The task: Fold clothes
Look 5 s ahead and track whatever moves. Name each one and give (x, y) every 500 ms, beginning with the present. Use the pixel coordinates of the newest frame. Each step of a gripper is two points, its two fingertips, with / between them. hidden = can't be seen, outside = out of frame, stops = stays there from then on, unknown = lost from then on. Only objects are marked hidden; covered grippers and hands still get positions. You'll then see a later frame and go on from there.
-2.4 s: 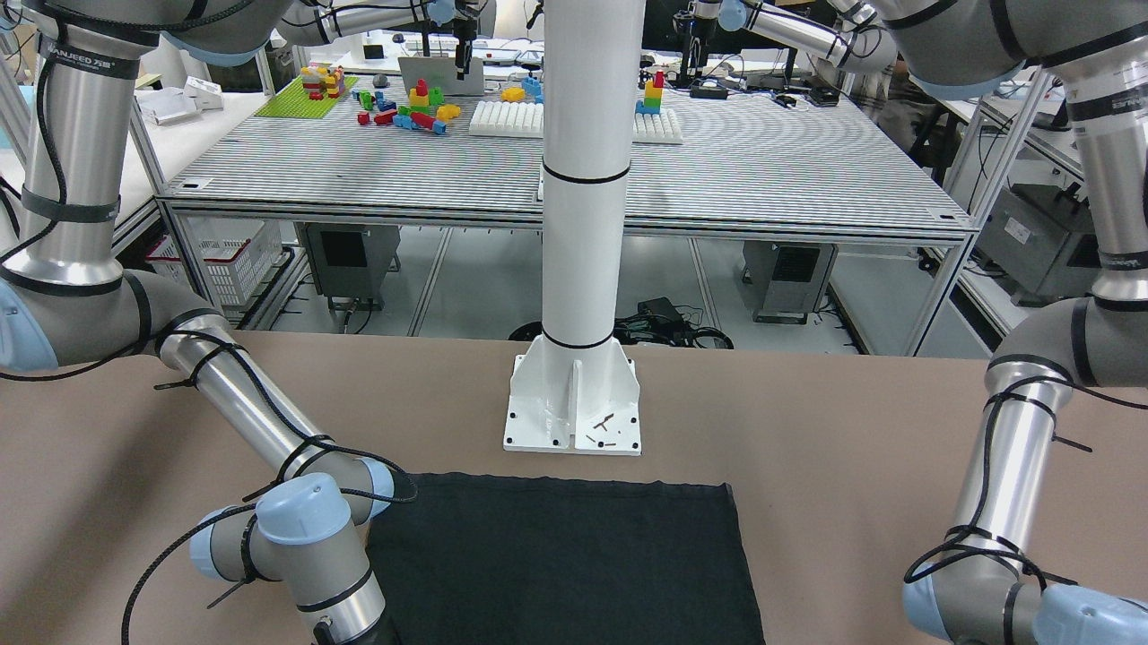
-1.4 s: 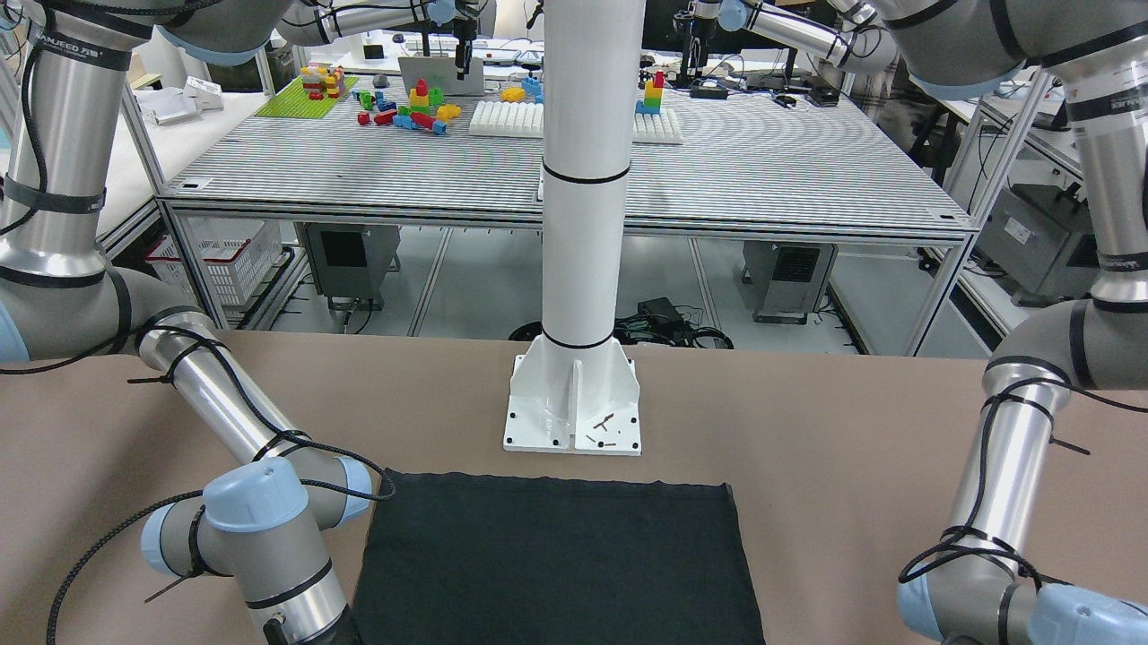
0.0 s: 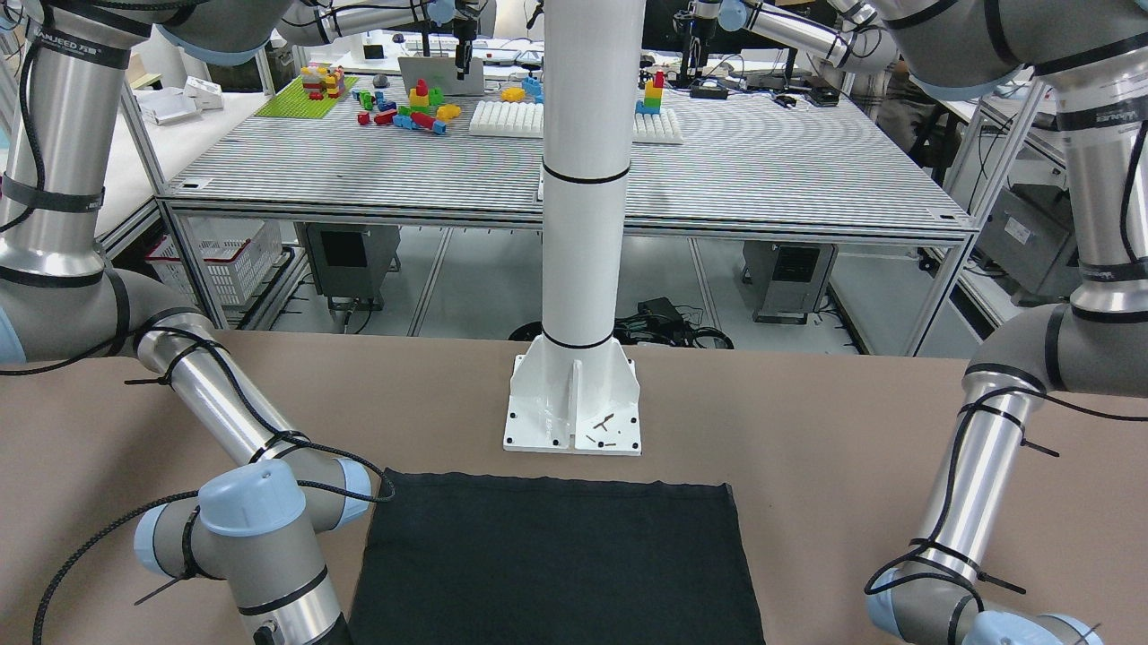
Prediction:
left gripper: outside outside outside outside outside outside outside outside outside (396, 503)/(343, 520) (411, 465)/(362, 483)
right gripper: outside outside outside outside outside outside outside outside outside (726, 559)/(777, 573) (732, 530)/(779, 541)

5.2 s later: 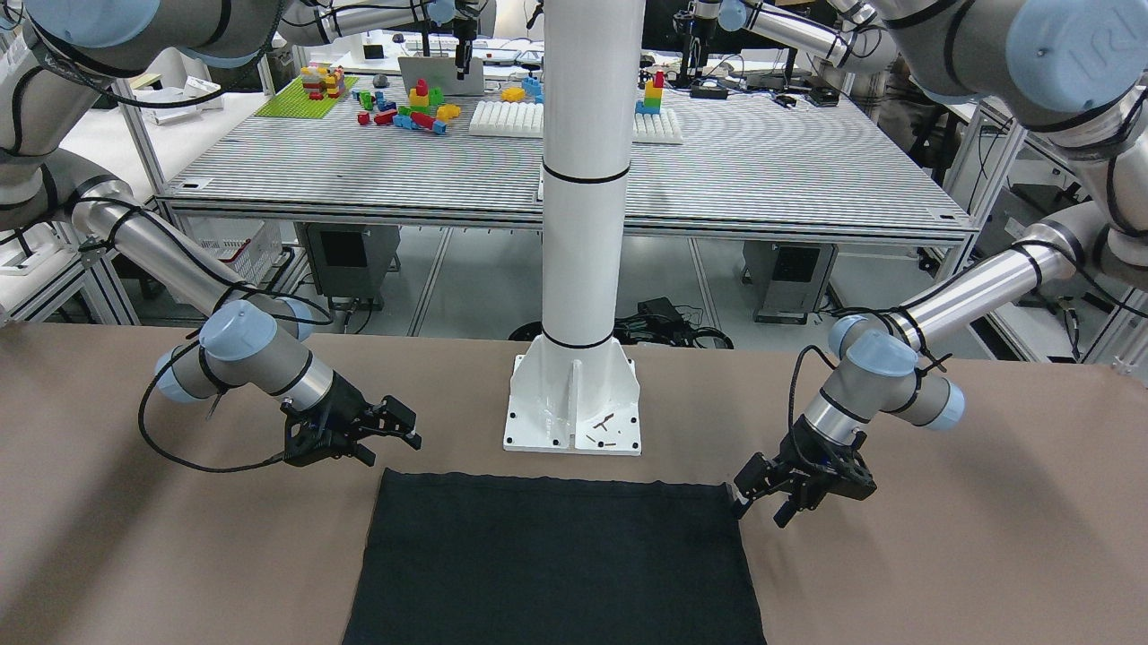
left gripper: (418, 446)/(371, 464) (422, 458)/(377, 473) (425, 468)/(384, 480) (419, 469)/(401, 474) (416, 468)/(410, 470) (415, 466)/(410, 469) (416, 464)/(411, 468) (422, 465)/(417, 469) (422, 466)/(417, 469) (416, 466)/(410, 469) (422, 422)/(417, 427)
right gripper: (735, 516)/(780, 525) (731, 509)/(775, 520) (726, 503)/(769, 516) (724, 502)/(767, 515) (718, 499)/(761, 511) (706, 493)/(750, 504) (700, 490)/(740, 501) (708, 494)/(734, 504) (713, 492)/(727, 500) (714, 484)/(721, 487) (704, 442)/(709, 445)

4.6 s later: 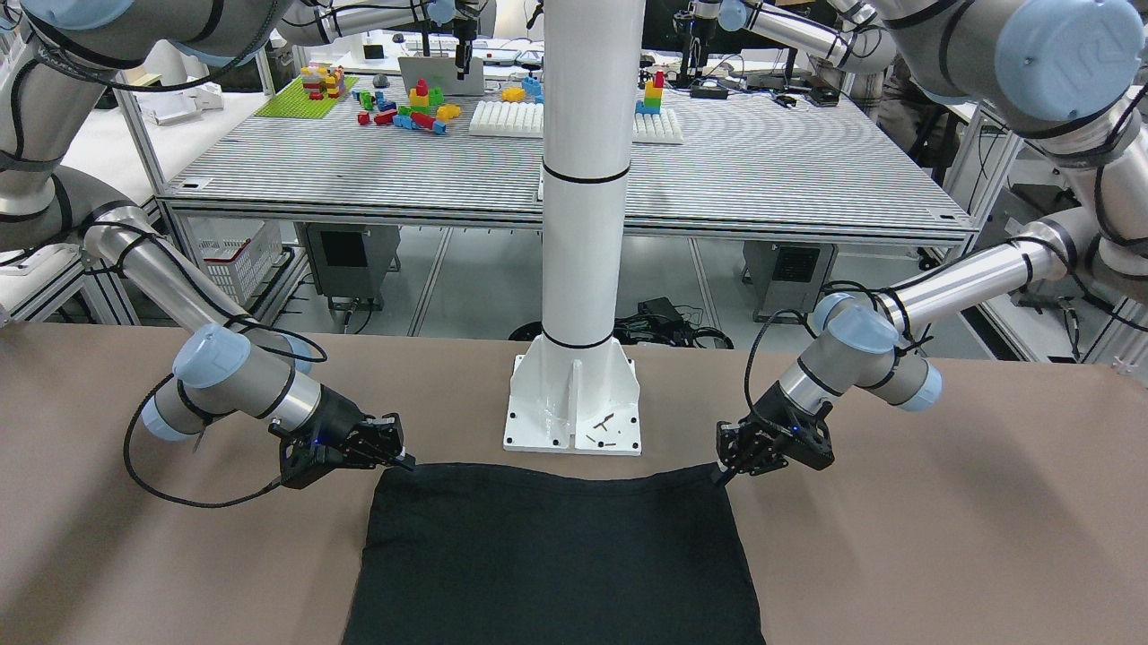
black garment: (554, 561) (552, 540) (549, 519) (553, 531) (560, 554) (567, 580) (561, 617) (555, 623) (550, 627) (546, 632) (544, 634)
left gripper: (414, 466)/(409, 469) (424, 410)/(419, 415) (433, 355)/(429, 360) (426, 391)/(421, 396) (413, 458)/(407, 463) (399, 528)/(392, 533) (366, 618)/(358, 621) outside outside outside outside
right gripper: (714, 482)/(719, 484) (701, 431)/(706, 435) (689, 381)/(692, 386) (719, 416)/(724, 421) (771, 480)/(776, 486) (819, 550)/(826, 555) outside outside outside outside outside

